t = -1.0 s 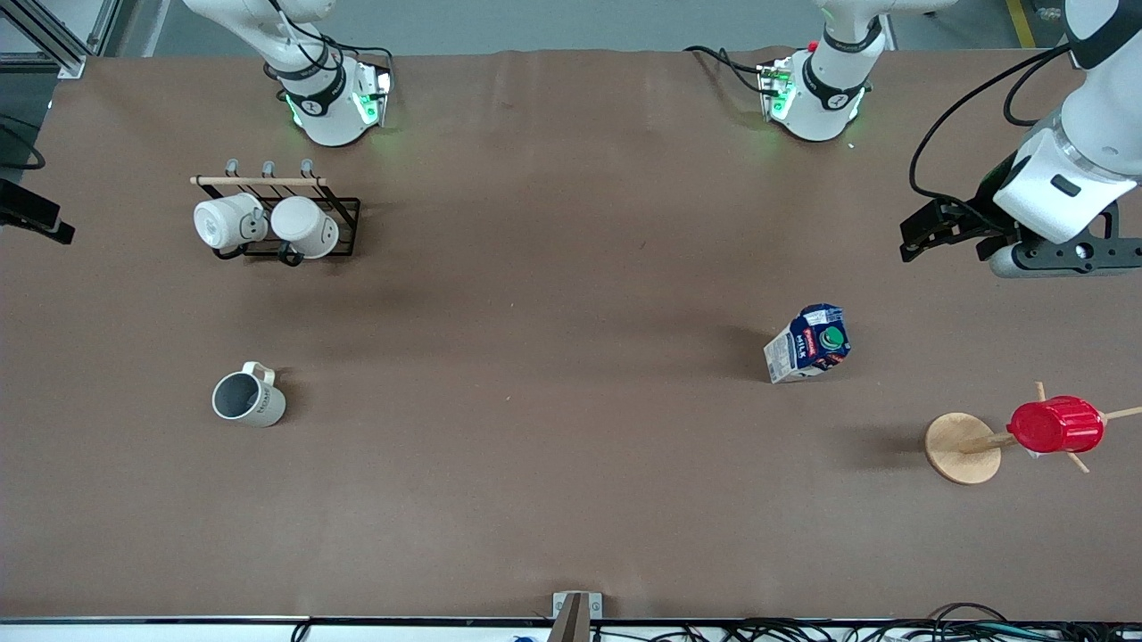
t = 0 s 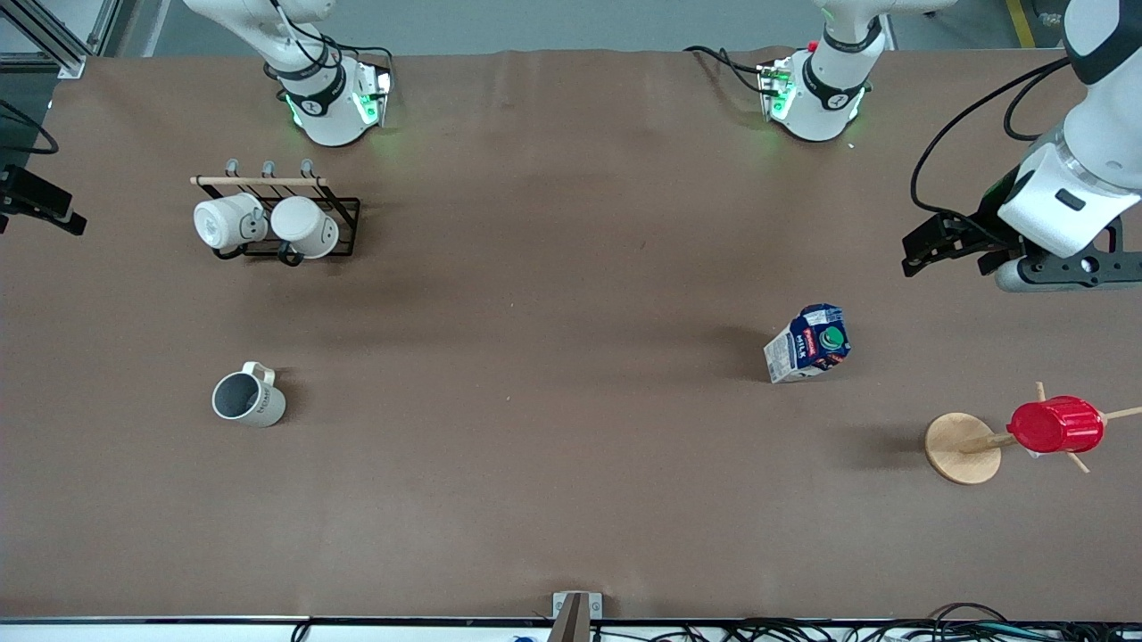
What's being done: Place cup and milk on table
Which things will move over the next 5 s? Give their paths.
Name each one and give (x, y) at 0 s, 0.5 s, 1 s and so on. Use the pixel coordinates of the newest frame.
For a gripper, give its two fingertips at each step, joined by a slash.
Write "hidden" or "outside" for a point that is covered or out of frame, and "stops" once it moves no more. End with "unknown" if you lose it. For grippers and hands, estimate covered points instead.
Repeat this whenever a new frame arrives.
grey mug: (248, 394) (248, 394) (248, 394) (248, 394) (248, 394) (249, 394) (302, 375) (467, 346) (546, 355) (561, 348) (555, 346)
blue and white milk carton: (807, 344) (807, 344) (807, 344) (807, 344) (807, 344) (807, 344) (806, 345) (796, 352) (732, 364) (630, 364) (600, 351)
robot's left gripper: (906, 272)/(976, 271) (886, 313)/(951, 311) (848, 355)/(906, 353) (835, 365)/(891, 363) (828, 366)/(882, 364) (811, 363)/(865, 362) (802, 349)/(854, 349) (813, 349)/(837, 349) (744, 358)/(750, 357) (630, 348)/(638, 348) (592, 334)/(608, 333)
robot's right gripper: (8, 227)/(81, 228) (6, 235)/(79, 237) (89, 347)/(152, 345) (158, 397)/(212, 395) (199, 407)/(241, 404) (223, 407)/(228, 407) (276, 384)/(278, 384) (446, 350)/(449, 350) (525, 362)/(528, 362) (539, 354)/(545, 354) (514, 358)/(555, 356)

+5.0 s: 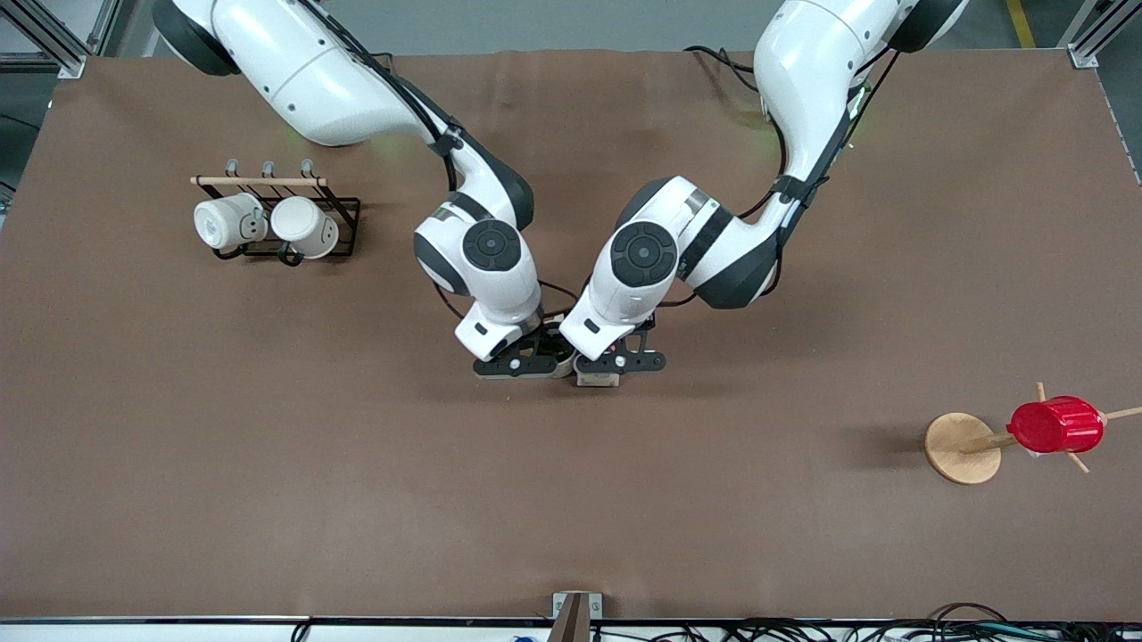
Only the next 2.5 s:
robot's left gripper: (591, 334)/(610, 333) (592, 349)/(647, 346) (683, 337)/(743, 327) (819, 285)/(886, 278) (893, 268)/(965, 266) (929, 249)/(1003, 248)
robot's right gripper: (508, 358)/(552, 356) (403, 358)/(461, 356) (229, 334)/(296, 343) (44, 260)/(116, 272) outside/(76, 224) (9, 217)/(86, 225)

